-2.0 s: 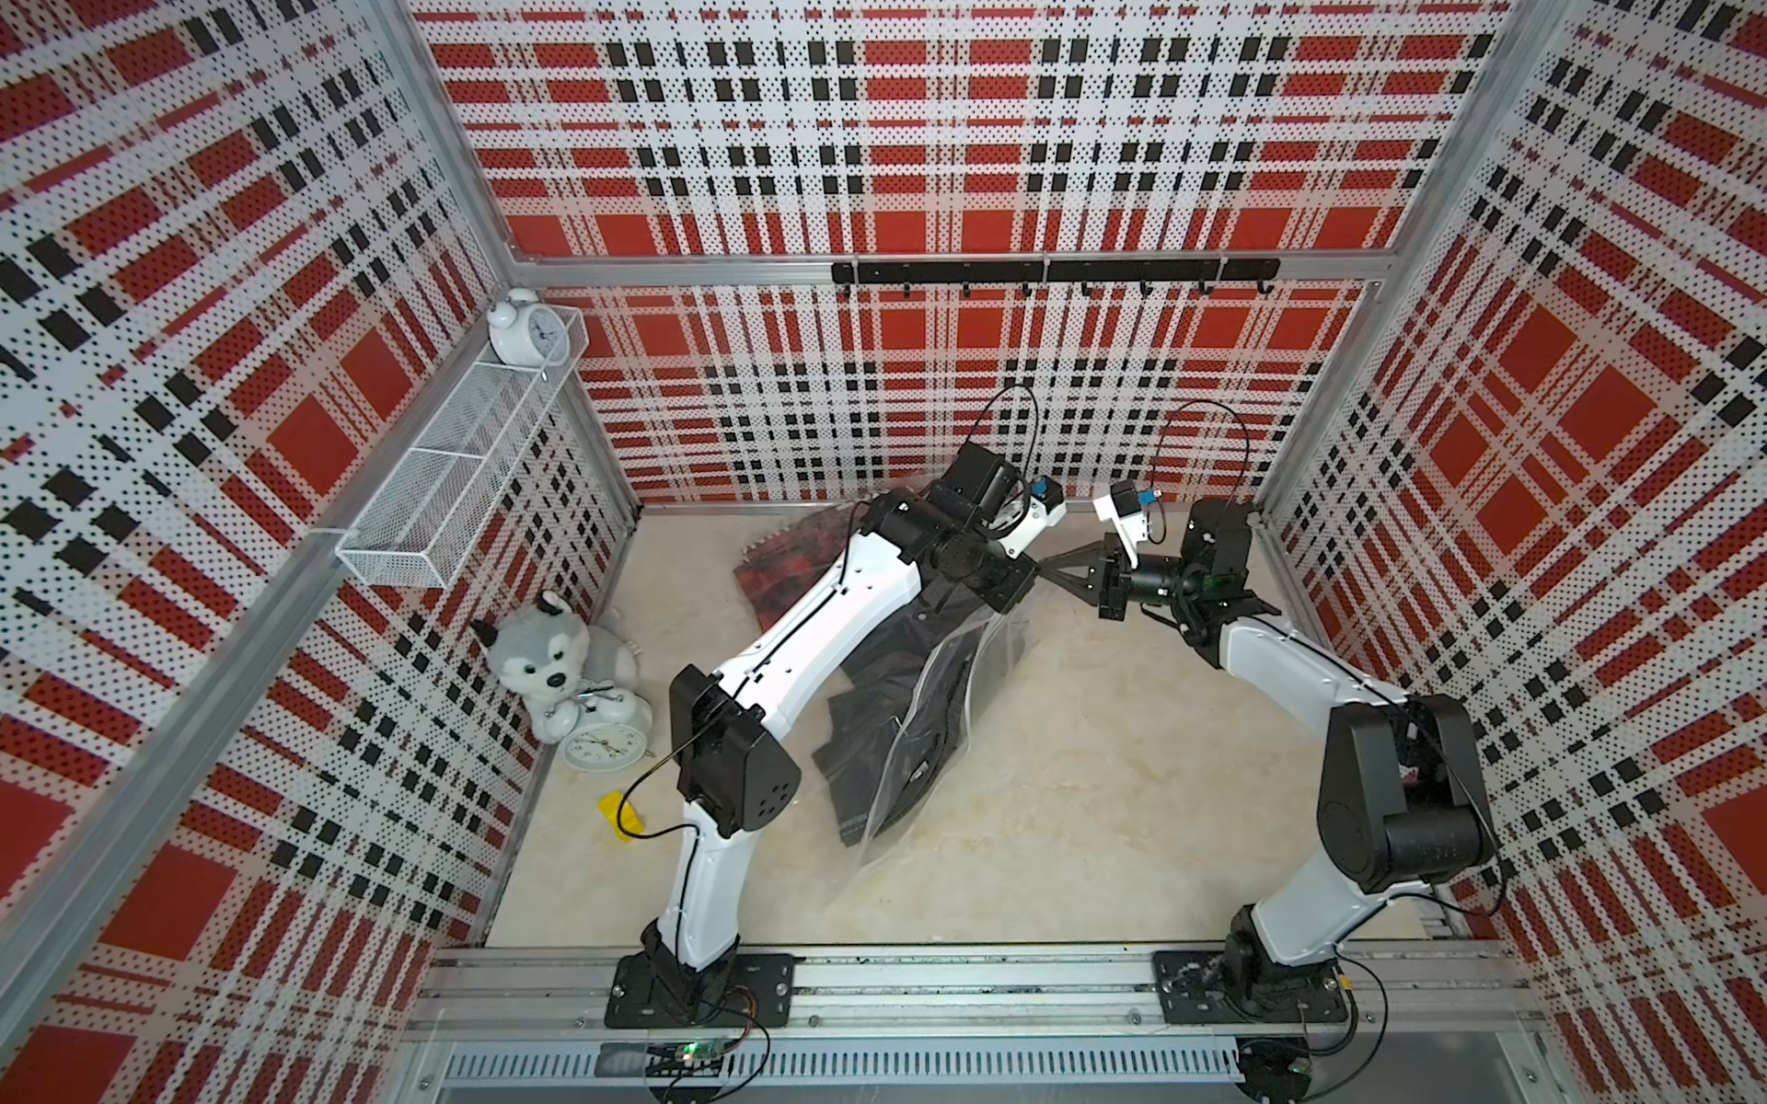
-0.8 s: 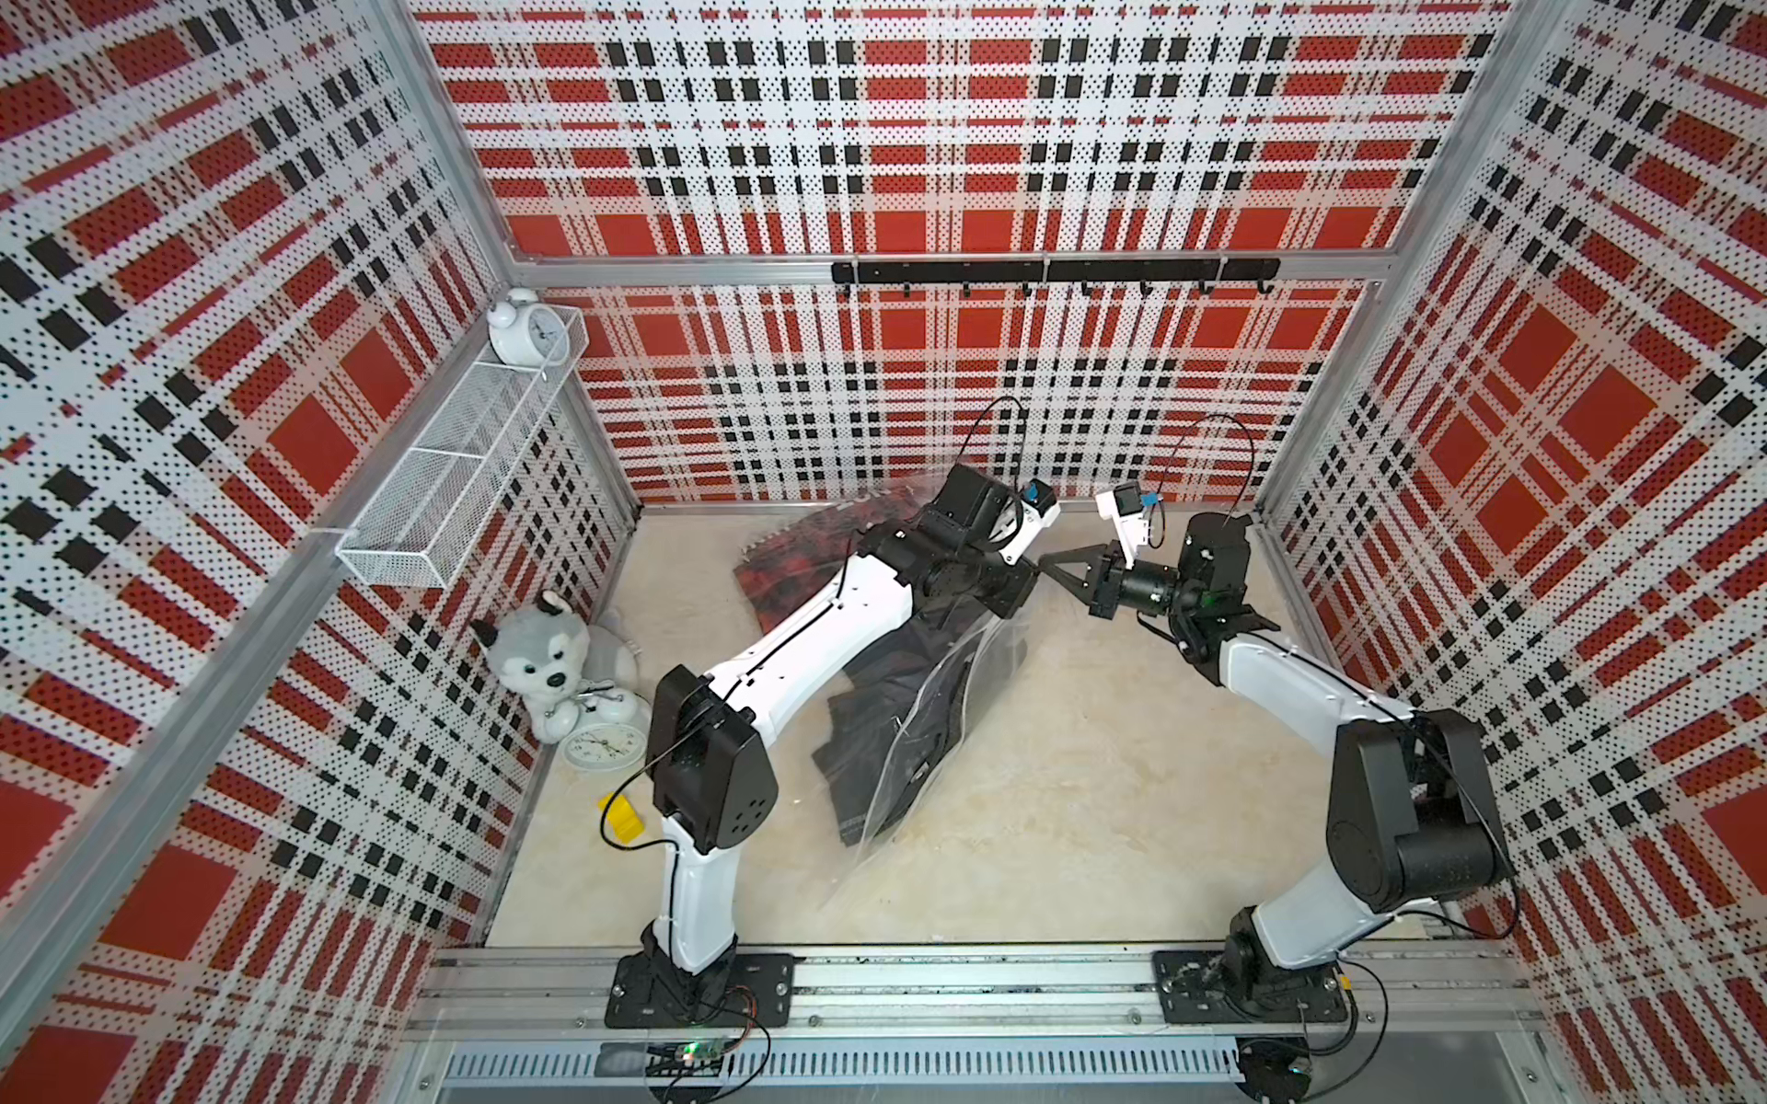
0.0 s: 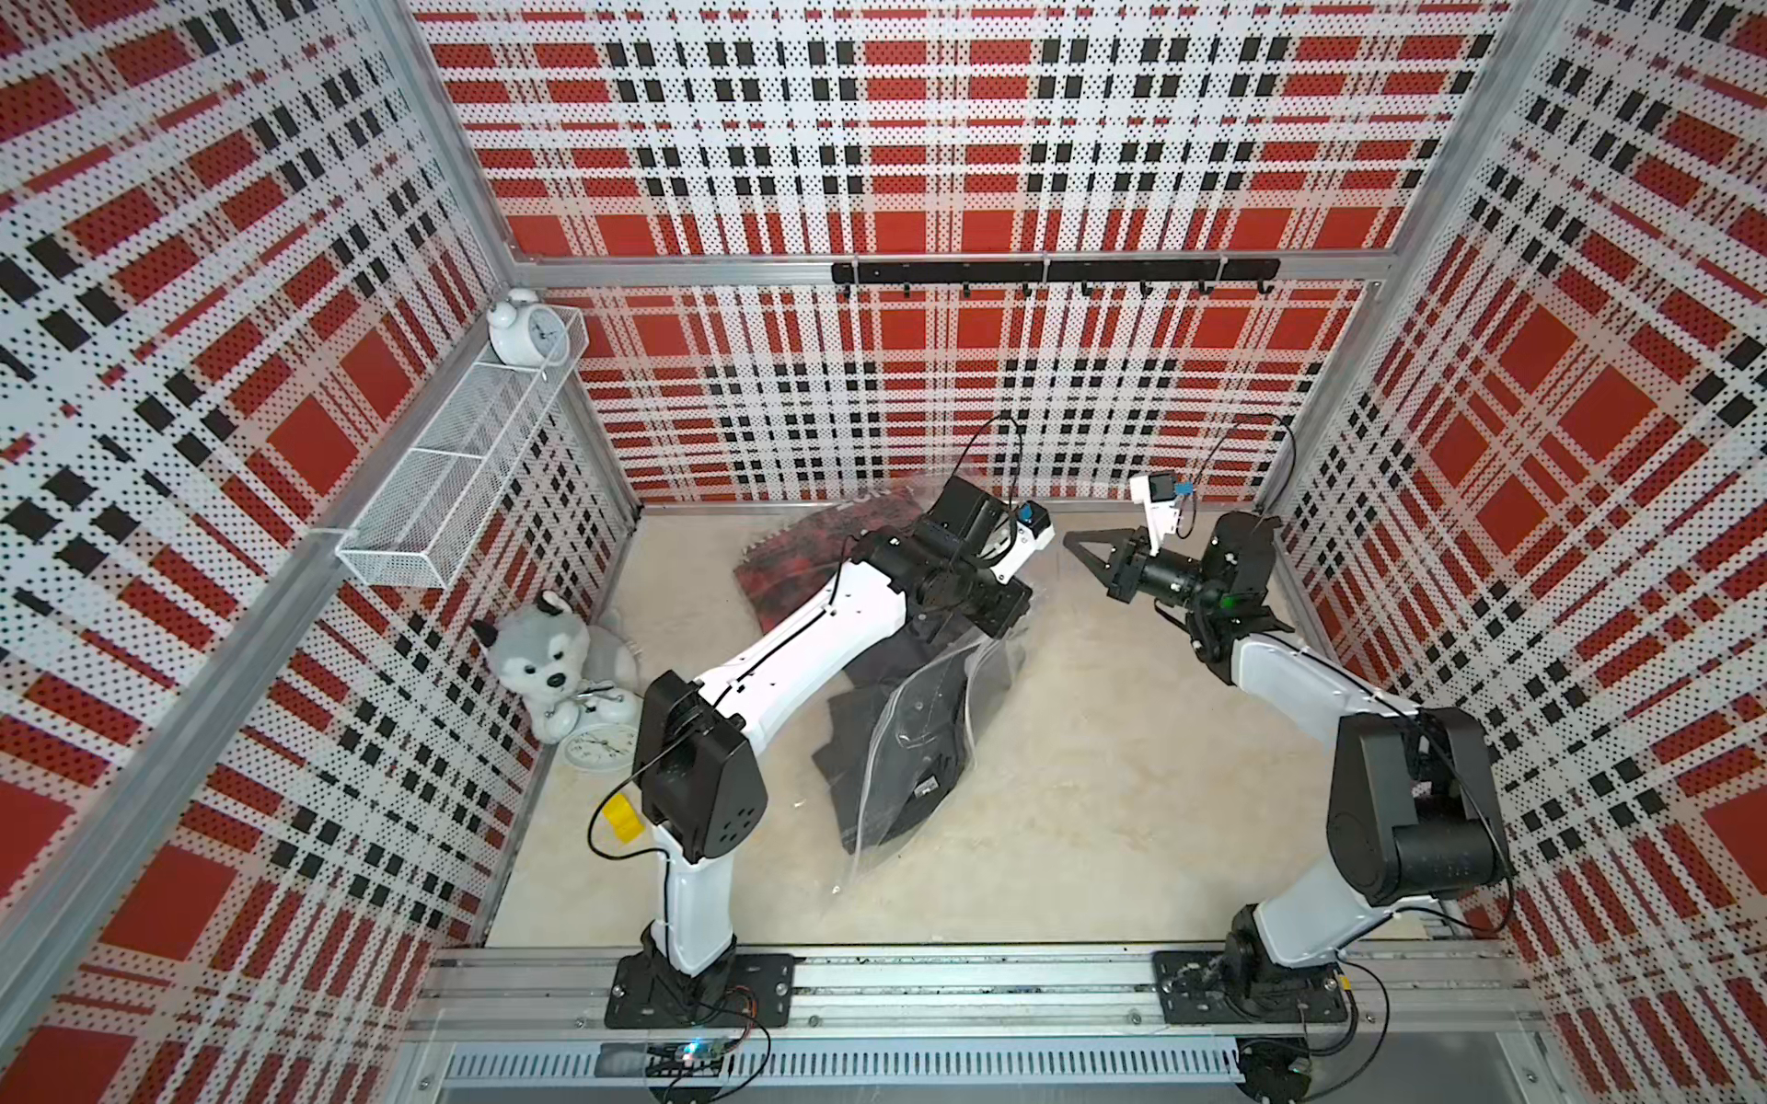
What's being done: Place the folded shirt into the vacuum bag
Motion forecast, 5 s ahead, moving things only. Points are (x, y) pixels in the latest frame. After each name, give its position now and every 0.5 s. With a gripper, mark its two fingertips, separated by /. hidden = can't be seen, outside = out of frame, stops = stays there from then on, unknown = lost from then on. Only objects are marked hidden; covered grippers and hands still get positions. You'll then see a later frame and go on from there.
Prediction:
robot's right gripper: (1065, 539)/(1066, 539) (1069, 551)/(1081, 537) (1062, 575)/(1066, 558) (1033, 598)/(1035, 580) (1024, 605)/(1026, 587) (1020, 596)/(1019, 584) (1015, 592)/(1015, 590) (1020, 574)/(1020, 573) (1024, 566)/(1025, 565) stops

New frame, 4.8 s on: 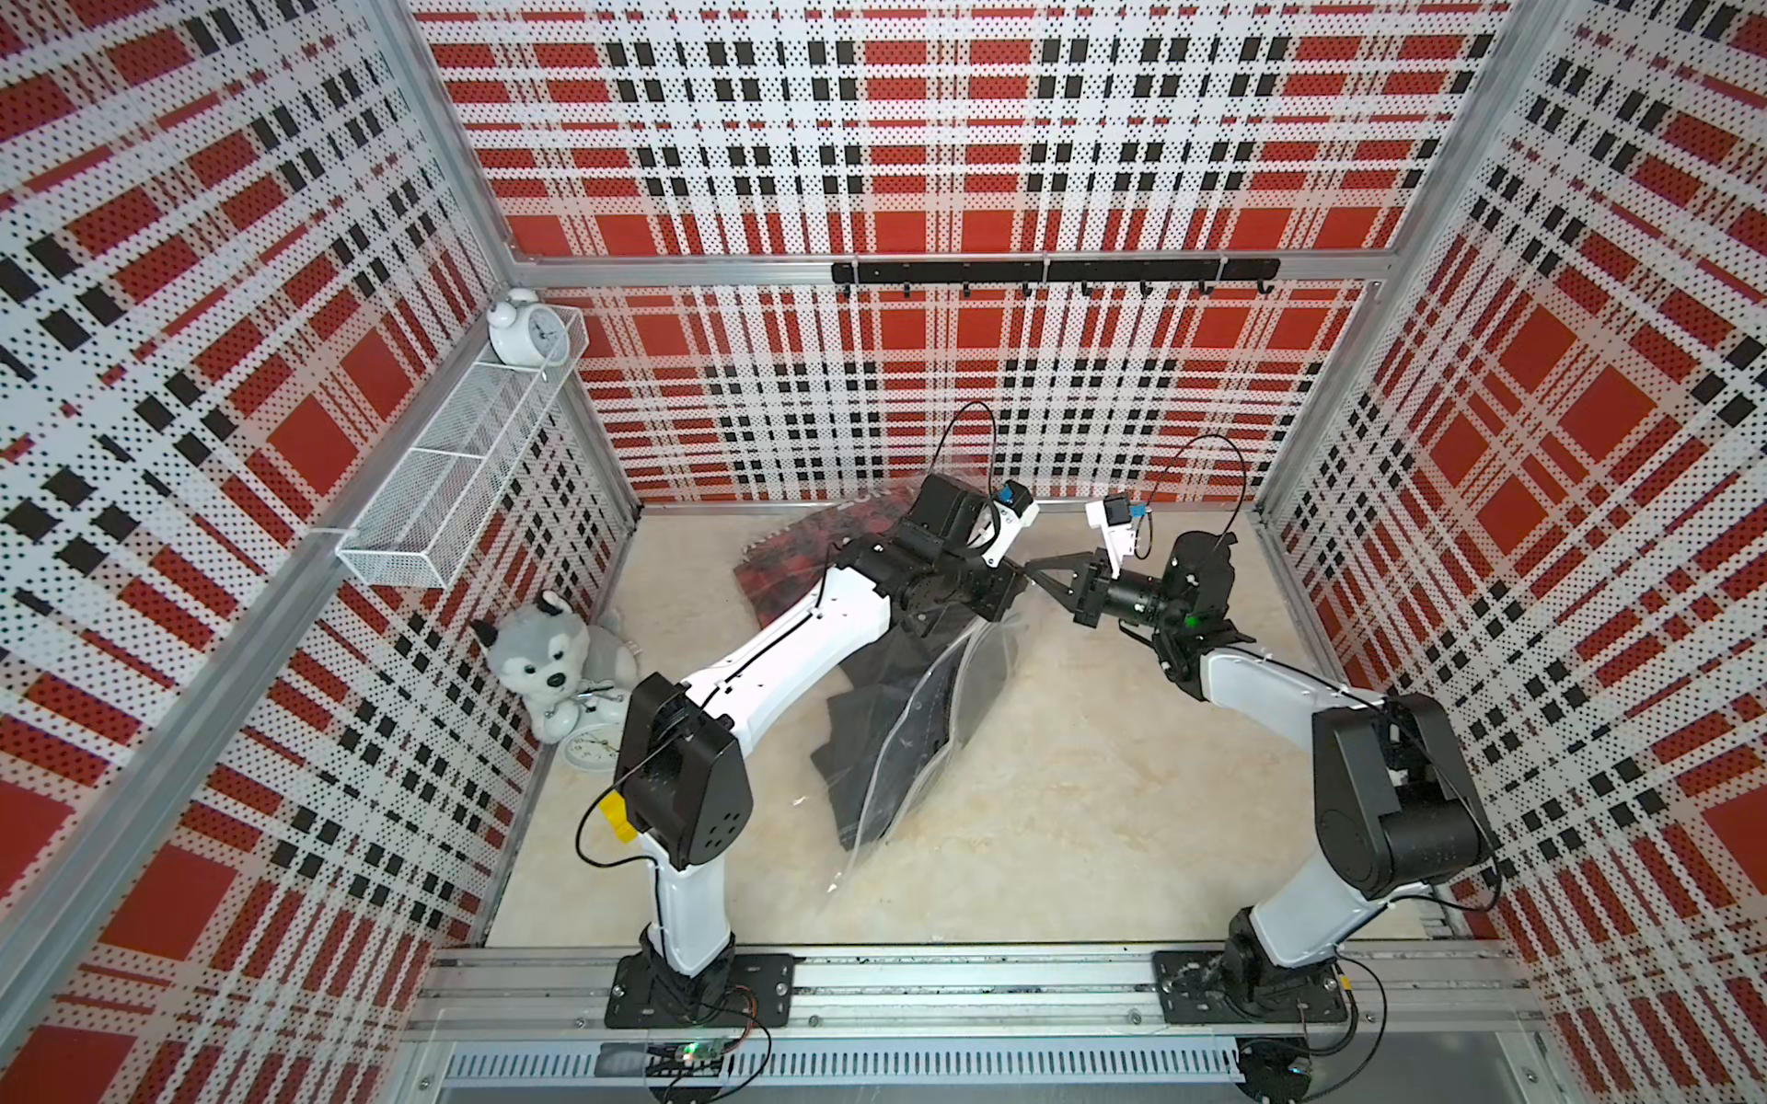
dark grey folded shirt: (900, 704) (931, 693) stops
robot's left gripper: (1023, 587)/(1027, 589) (1014, 627)/(1024, 633) (1011, 562)/(1052, 587) (1048, 533)/(1061, 540) (1039, 575)/(1045, 578) (1039, 556)/(1051, 563) (1041, 557)/(1049, 561) (1040, 562)/(1050, 568) (1042, 567)/(1048, 571) stops
robot's right gripper: (1030, 564)/(1031, 563) (1058, 541)/(1059, 540) stops

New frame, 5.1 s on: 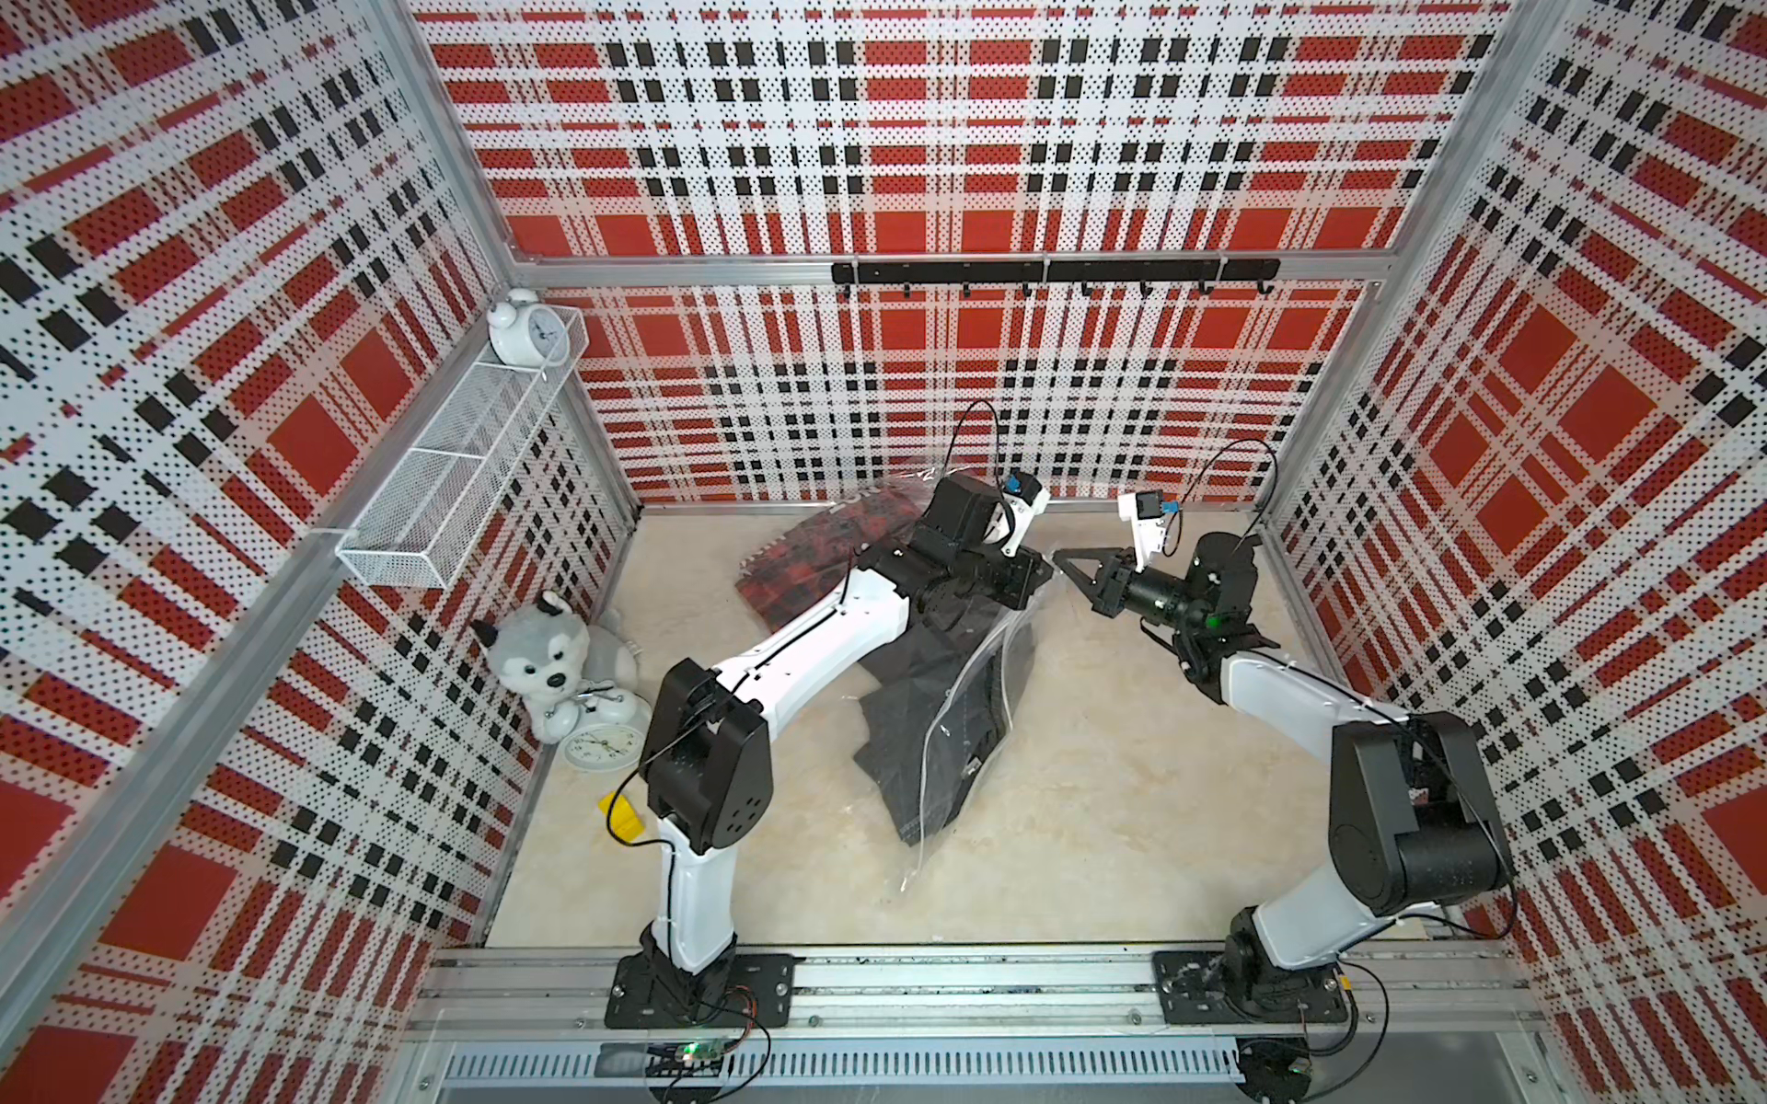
robot's left gripper: (1048, 575)/(1053, 577) (1046, 576)/(1051, 578) (1040, 591)/(1046, 594) (1032, 631)/(1037, 634) (1022, 689)/(1031, 693) (1039, 571)/(1094, 594) (1059, 586)/(1076, 594) stops
robot's right gripper: (1059, 553)/(1060, 552) (1057, 553)/(1058, 552) (1056, 552)/(1057, 552) (1067, 542)/(1068, 542) (1093, 527)/(1094, 527) stops

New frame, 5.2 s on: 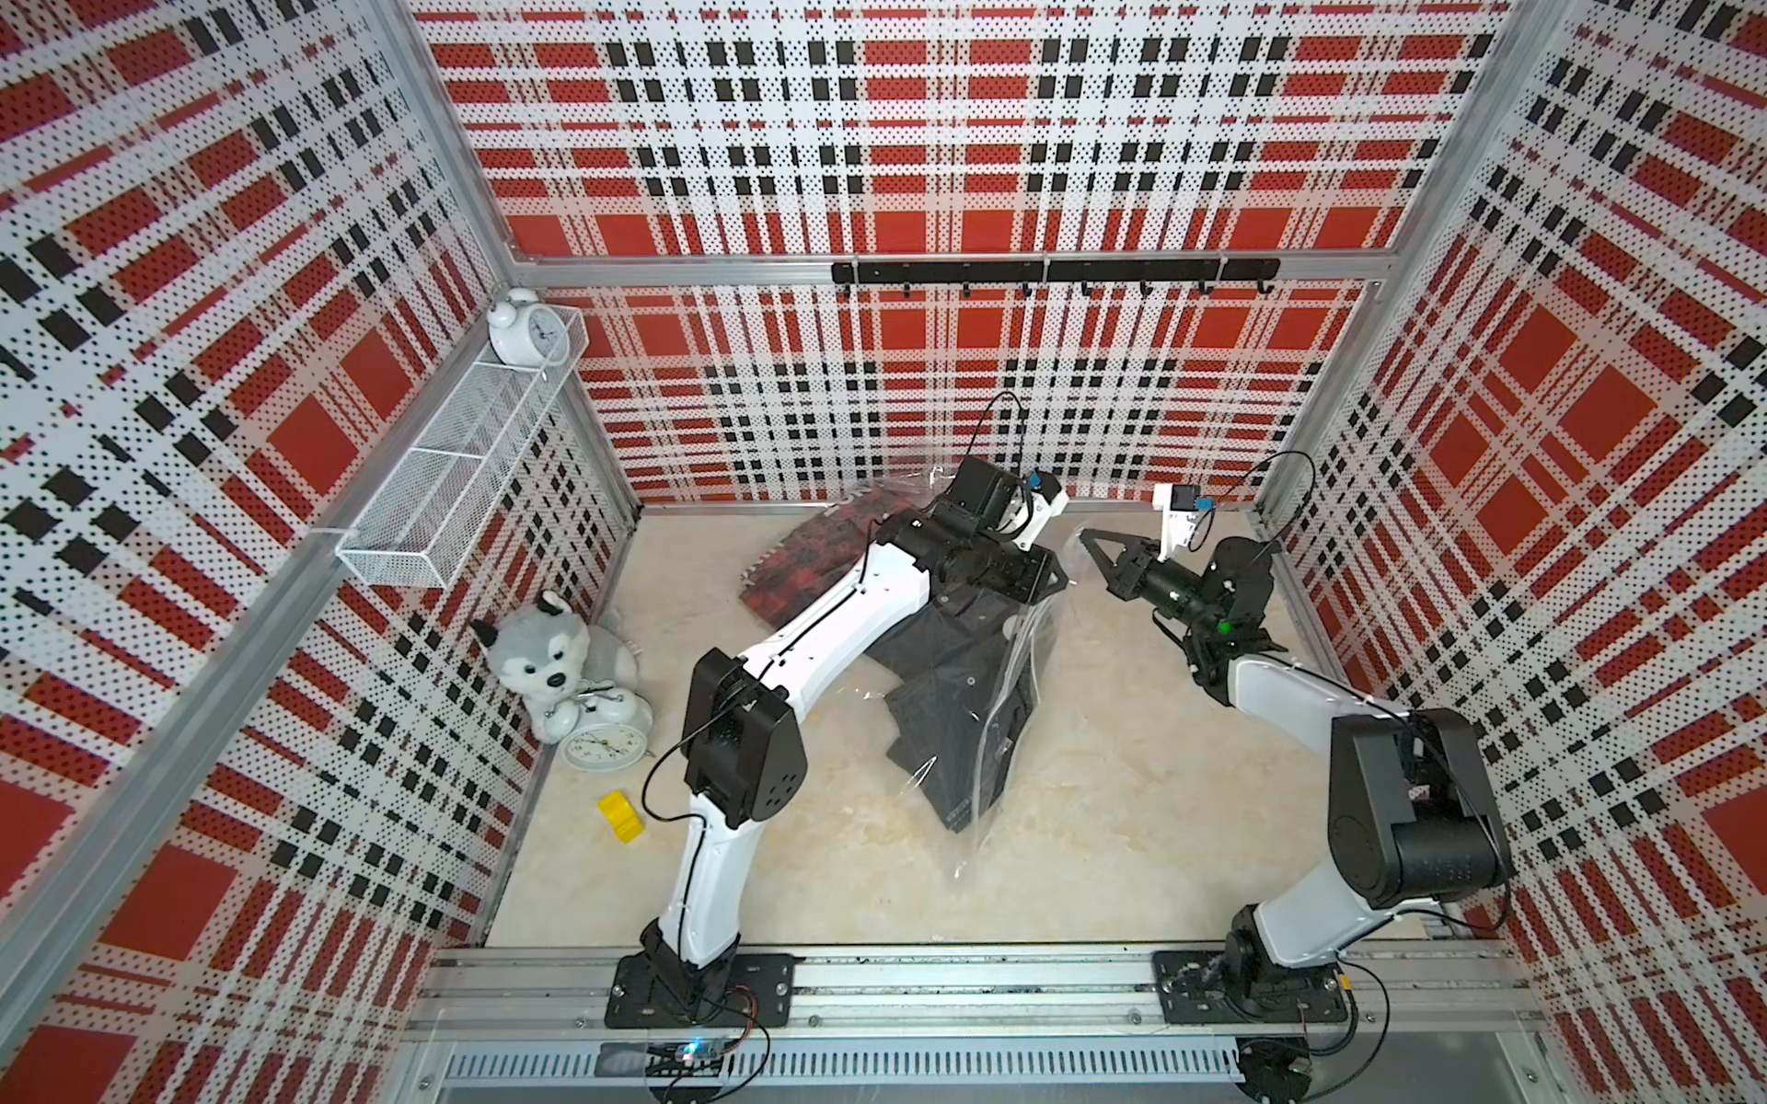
robot's left gripper: (1053, 579)/(1066, 585) (1057, 579)/(1075, 587) (1064, 588)/(1068, 590) (1068, 600)/(1071, 601) (1075, 603)/(1079, 605) (1075, 620)/(1080, 621) (1055, 666)/(1064, 671) (1028, 670)/(1061, 687) (1092, 570)/(1129, 586) (1085, 599)/(1103, 606) (1091, 596)/(1099, 599)
robot's right gripper: (1085, 533)/(1087, 533) (1085, 533)/(1086, 533) (1084, 534)/(1085, 534) (1086, 540)/(1087, 540) (1087, 541)/(1088, 541) (1088, 554)/(1089, 555) (1118, 539)/(1119, 539) stops

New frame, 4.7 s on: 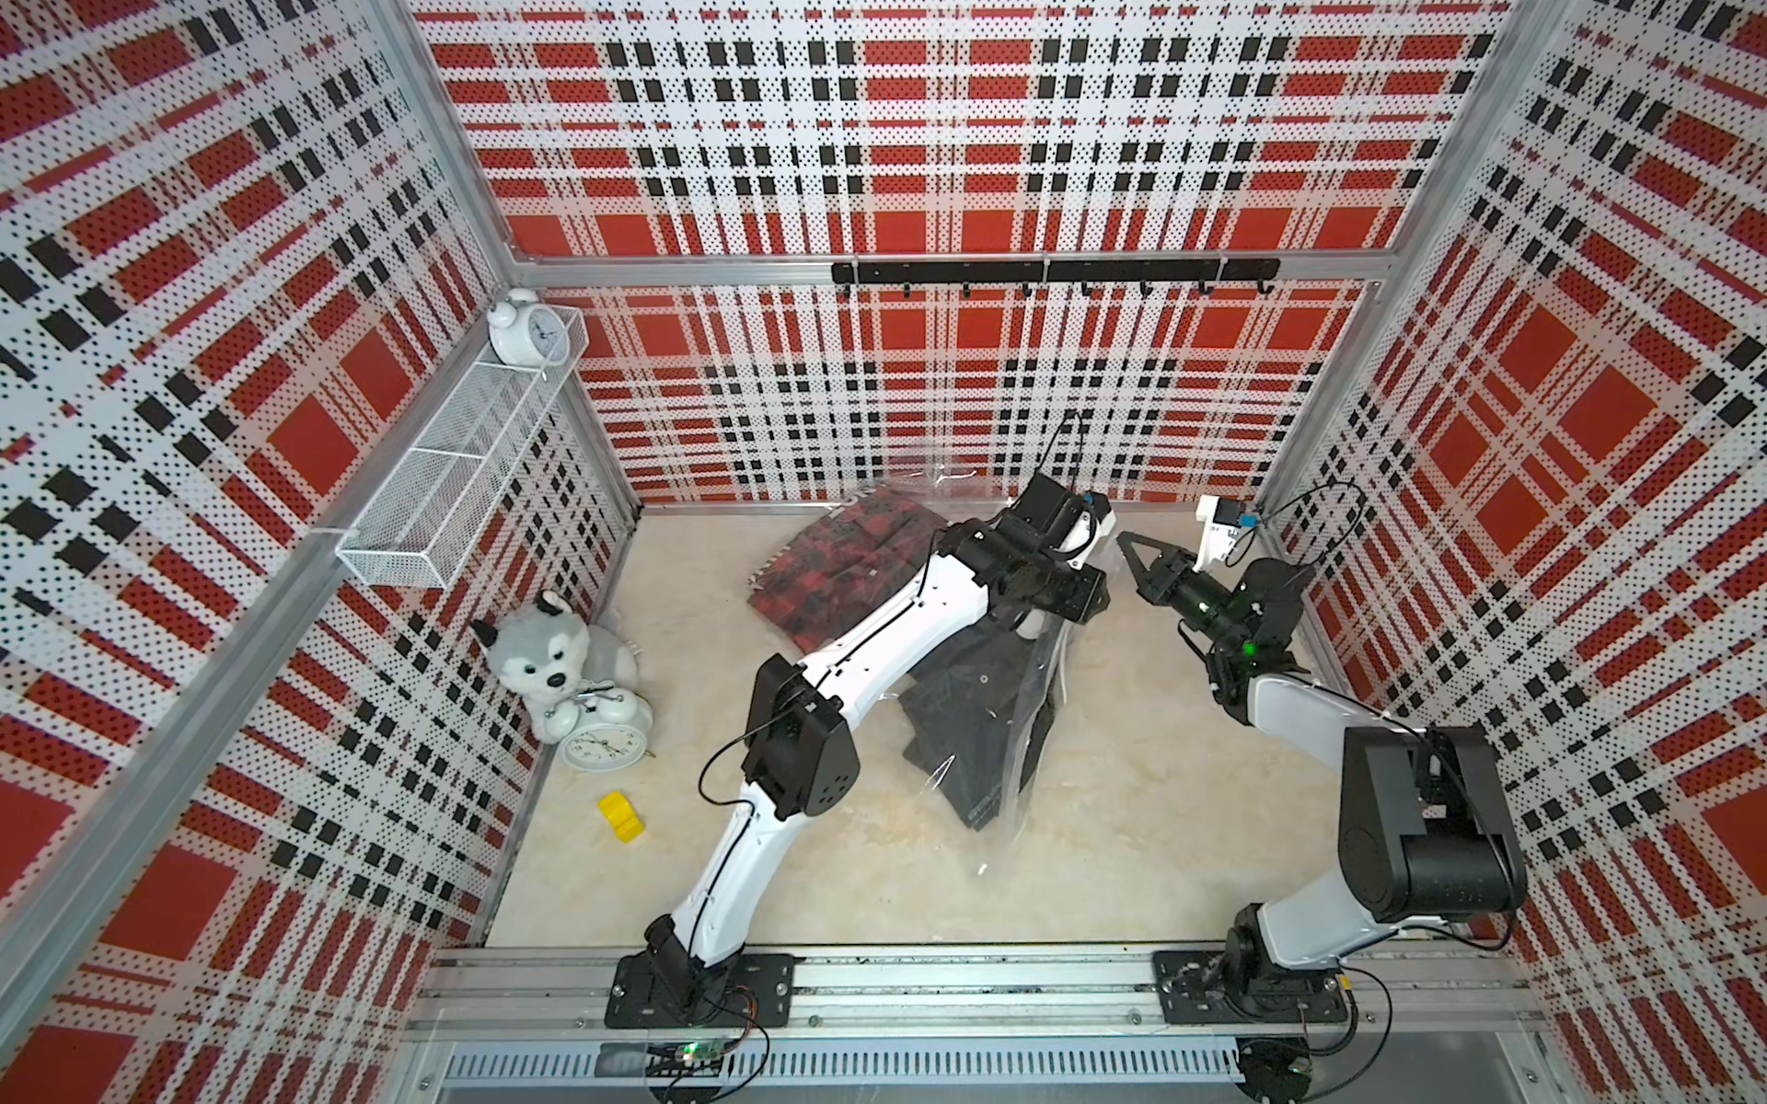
clear vacuum bag: (939, 629) (939, 629) (939, 629) (939, 631) (939, 636) (937, 638) (932, 644) (923, 655) (902, 646) stops
dark grey folded shirt: (975, 679) (975, 679) (975, 679) (976, 681) (980, 684) (974, 687) (963, 693) (943, 704) (913, 704) stops
robot's left gripper: (1086, 595)/(1106, 603) (1088, 595)/(1102, 600) (1088, 591)/(1102, 596) (1093, 593)/(1097, 595) (1091, 611)/(1095, 613) (1098, 617)/(1103, 619) (1100, 627)/(1104, 628) (1055, 664)/(1059, 667) (993, 620)/(997, 622) stops
robot's right gripper: (1124, 535)/(1125, 535) (1123, 535)/(1124, 536) (1122, 537)/(1123, 537) (1123, 536)/(1124, 536) (1119, 551)/(1120, 551) (1125, 552)/(1126, 552) (1133, 562)/(1134, 563) (1151, 565)/(1179, 556) (1100, 598)/(1102, 551) (1065, 589)/(1053, 536) (1029, 598)/(1010, 559)

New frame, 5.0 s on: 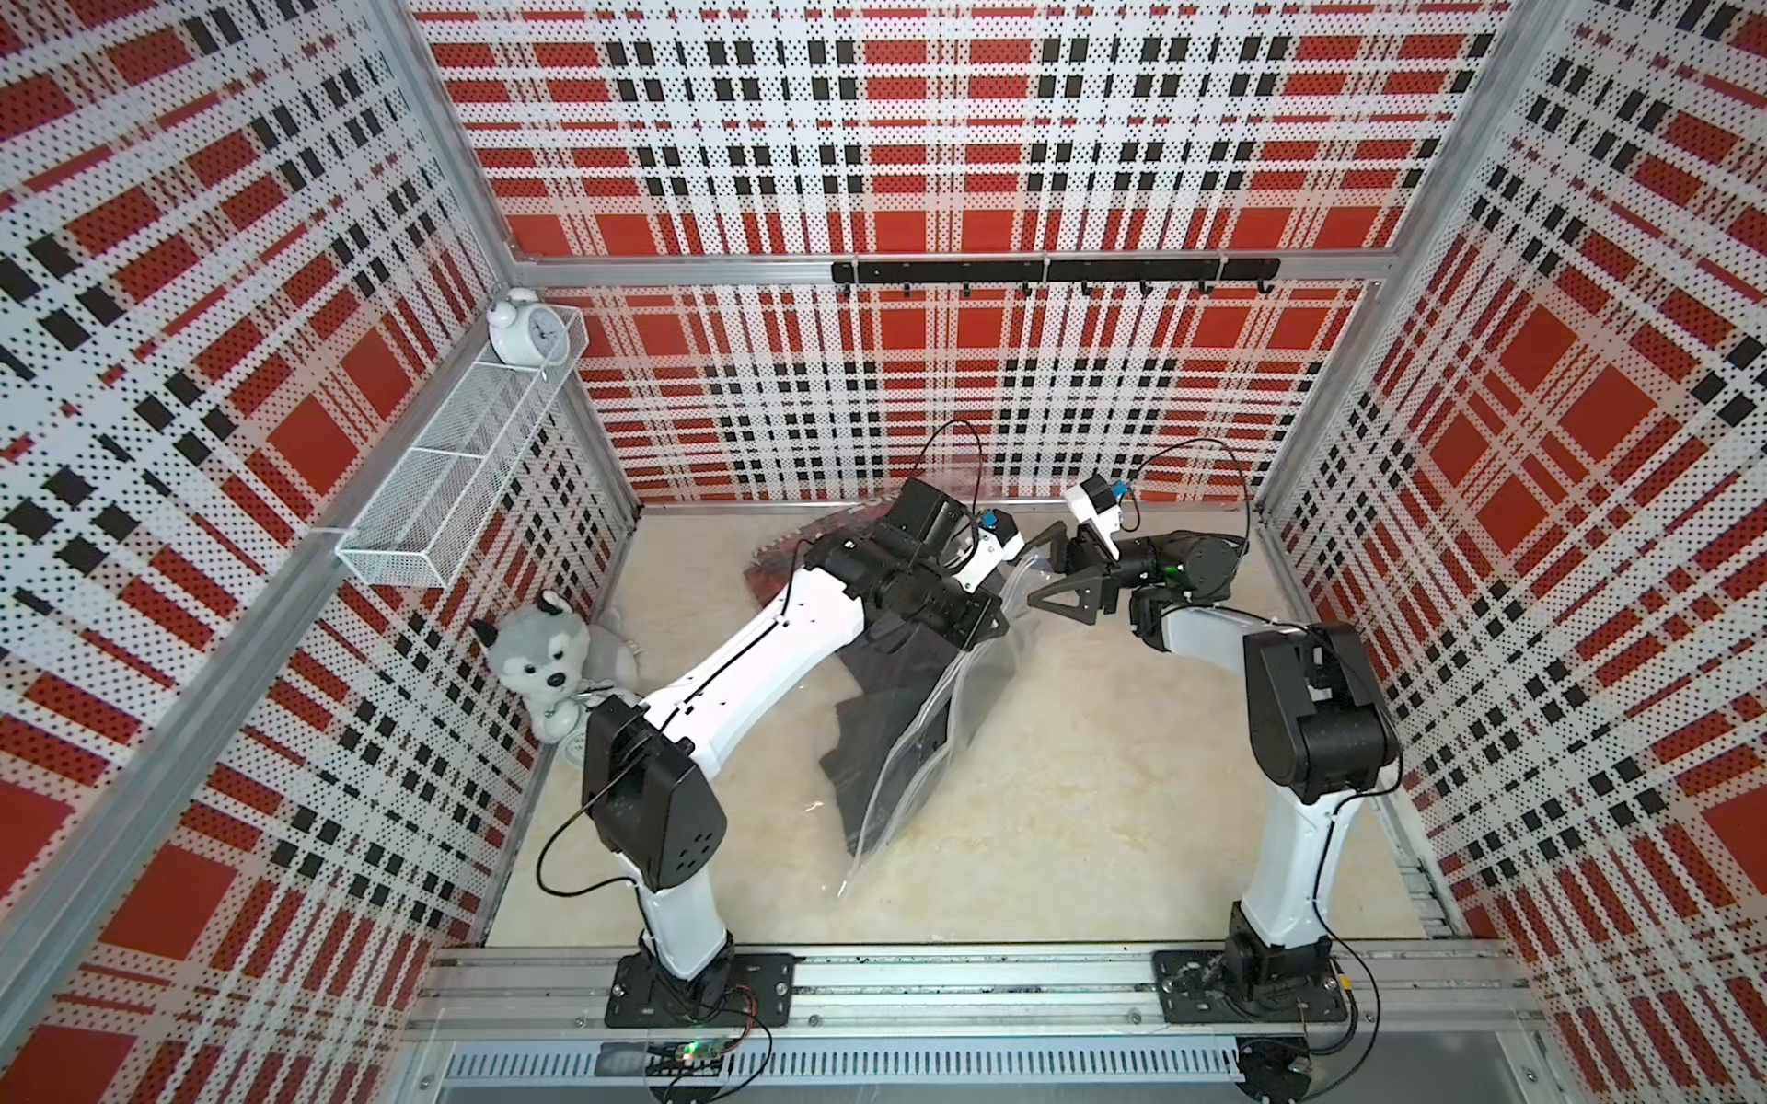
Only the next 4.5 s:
clear vacuum bag: (897, 649) (896, 649) (894, 647) (894, 643) (894, 640) (895, 640) (900, 639) (915, 632) (930, 625) (942, 622)
dark grey folded shirt: (906, 704) (906, 704) (906, 702) (906, 696) (906, 690) (906, 689) (912, 685) (932, 675) (951, 664) (964, 656)
robot's left gripper: (1001, 629)/(1005, 631) (1000, 630)/(1003, 632) (994, 627)/(998, 629) (1009, 616)/(1013, 618) (1008, 615)/(1012, 617) (1003, 625)/(1007, 627) (993, 651)/(997, 653) (974, 695)/(978, 697) (982, 728)/(986, 729) (987, 757)/(991, 759)
robot's right gripper: (1029, 598)/(1010, 559) (1011, 591)/(1003, 578) (1005, 581)/(1005, 579) (1024, 561)/(1023, 560) (1024, 557)/(1023, 555) (1022, 558)/(1022, 556) (1030, 549)/(1030, 548) (1055, 538)/(1055, 537) (1088, 528)/(1088, 528) (1112, 525)/(1113, 525)

